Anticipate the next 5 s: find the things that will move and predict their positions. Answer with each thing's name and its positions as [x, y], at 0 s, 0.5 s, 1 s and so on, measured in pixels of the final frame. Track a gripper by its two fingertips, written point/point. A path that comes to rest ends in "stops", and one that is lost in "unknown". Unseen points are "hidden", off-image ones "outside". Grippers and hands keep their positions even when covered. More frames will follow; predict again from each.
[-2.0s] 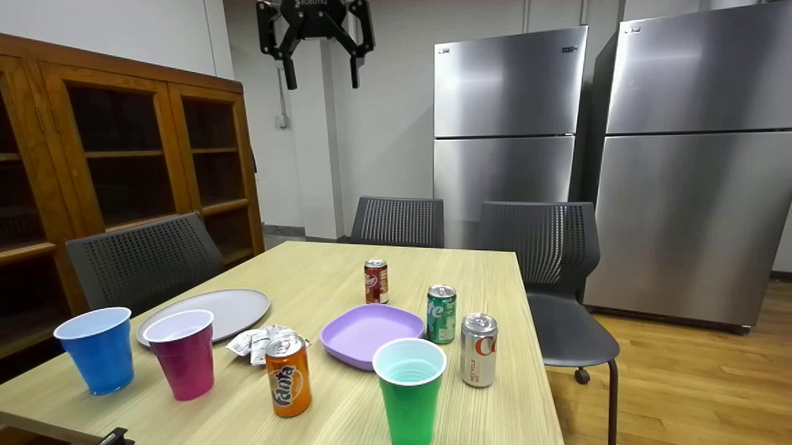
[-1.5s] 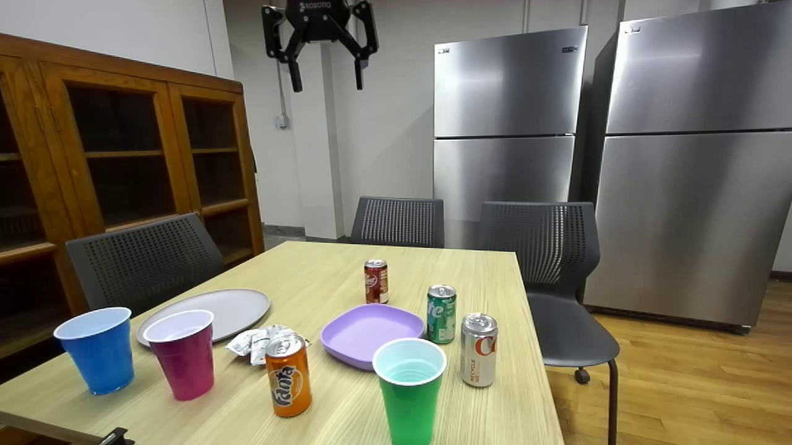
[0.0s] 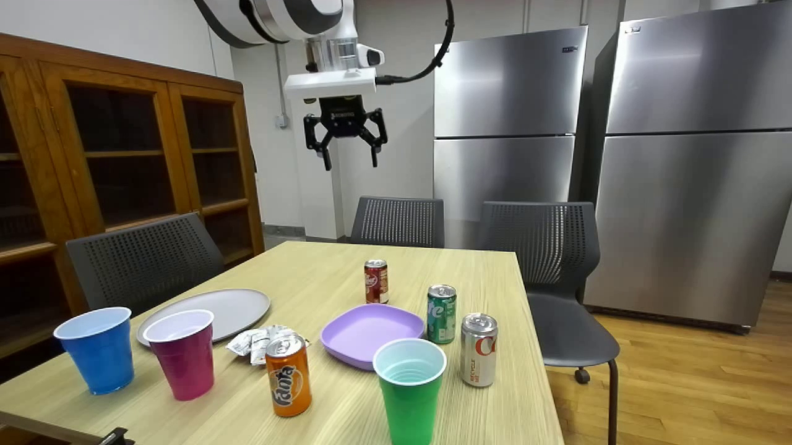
gripper: [373, 166]/[330, 170] [381, 193]/[341, 196] [389, 220]/[351, 223] [393, 243]/[355, 246] [392, 249]/[355, 252] [392, 251]/[354, 254] [387, 265]/[350, 267] [387, 276]/[351, 277] [390, 278]/[356, 279] [393, 277]/[359, 278] [387, 281]/[365, 281]

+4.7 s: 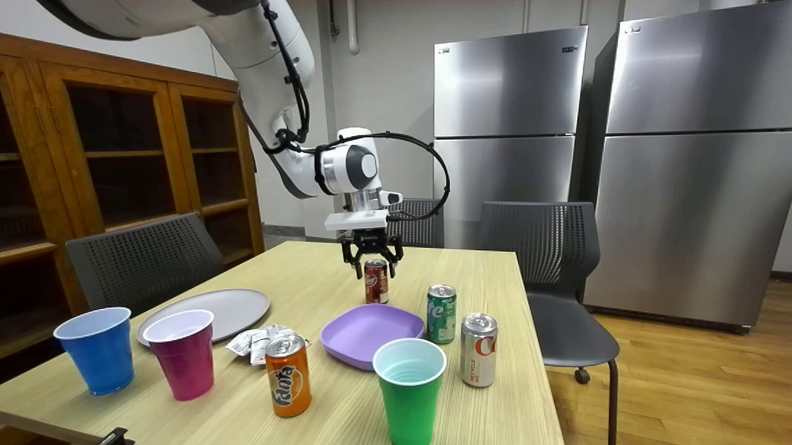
dark red Dr Pepper can: [376, 282] [376, 279] [375, 275] [372, 275] [367, 284] [365, 295] [367, 301] [368, 304] stops
gripper: [392, 277]/[361, 279] [387, 281]/[365, 281] [388, 273]/[365, 274] [384, 271]/[360, 272] [378, 282]/[353, 282] [378, 292]/[353, 292] [380, 297]/[355, 297] [385, 295]/[351, 295] [399, 278]/[362, 279] [419, 265]/[382, 266] [441, 268]/[402, 269]

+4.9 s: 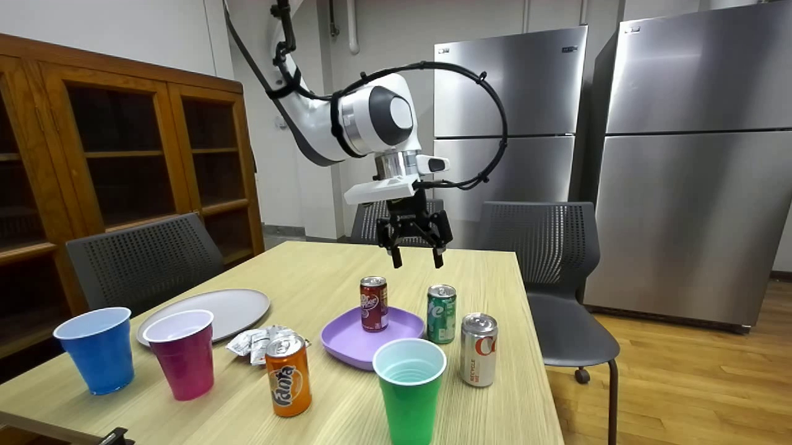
green Sprite can: [441, 314] [441, 314] [441, 314] [441, 314] [441, 314] [441, 314] [440, 310] [436, 303] [424, 297] [410, 301] [401, 309]
gripper: [438, 267]/[399, 268] [458, 279]/[417, 278] [459, 294]/[420, 290] [463, 298]/[425, 293] [462, 300]/[425, 296] [455, 303]/[430, 300] [455, 301]/[430, 298] [451, 292]/[426, 289] [438, 284]/[412, 281] [421, 290]/[396, 286] [414, 297]/[389, 293]

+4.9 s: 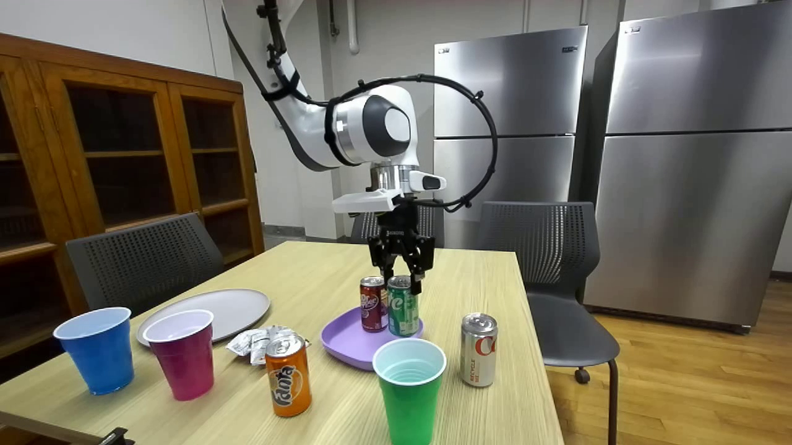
gripper: [415, 294]/[391, 290] [410, 304]/[386, 299] [410, 303]/[388, 298] [413, 302]/[391, 297] [415, 302]/[394, 297] [422, 295]/[392, 289] [427, 278]/[396, 272] [423, 268]/[391, 262] [418, 282]/[383, 274] [413, 300]/[374, 292] [399, 330]/[359, 317]

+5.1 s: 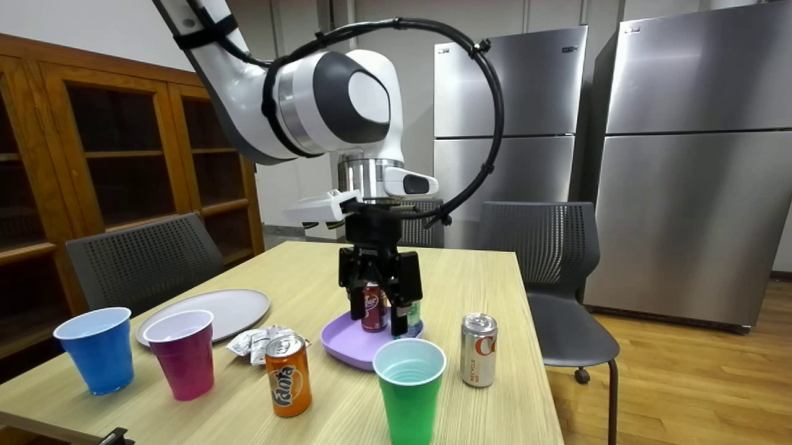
green plastic cup: [410, 393] [410, 393] [410, 393] [410, 393] [420, 396] [432, 382] [428, 329] [405, 302] [384, 277] [365, 258] [346, 244]
gripper: [398, 334]/[358, 320] [400, 356]/[360, 337] [407, 359]/[368, 339] [406, 368]/[377, 353] [405, 369]/[399, 366] [411, 358]/[409, 357] [407, 311]/[405, 311] [383, 284]/[381, 284] [363, 266]/[361, 266] [346, 247]/[344, 247] [331, 230]/[329, 231]

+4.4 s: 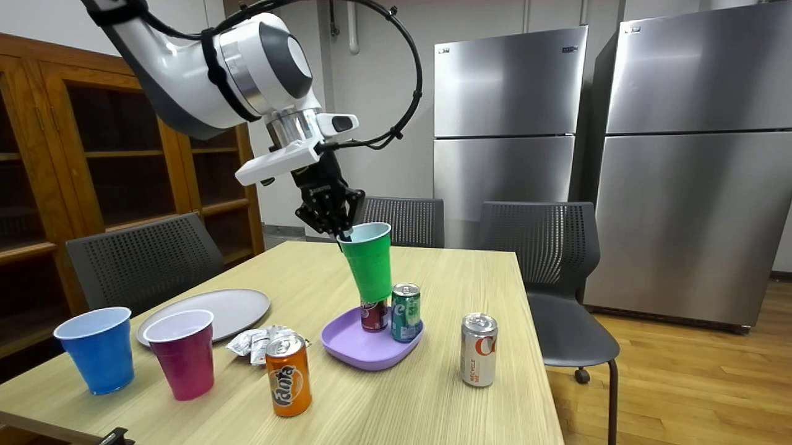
green plastic cup: [369, 261] [350, 247] [332, 233] [309, 226] [279, 232] [254, 242] [237, 252] [226, 261] [226, 265] [226, 270] [226, 276]
gripper: [348, 250]/[347, 250] [334, 234]/[332, 234] [318, 218]/[316, 219] [292, 220]/[291, 221] [261, 225]/[259, 226] [234, 235]/[232, 235] [218, 248]/[216, 248] [207, 255]/[206, 256] [207, 261]/[205, 261] [209, 266]/[207, 266] [211, 268]/[209, 269]

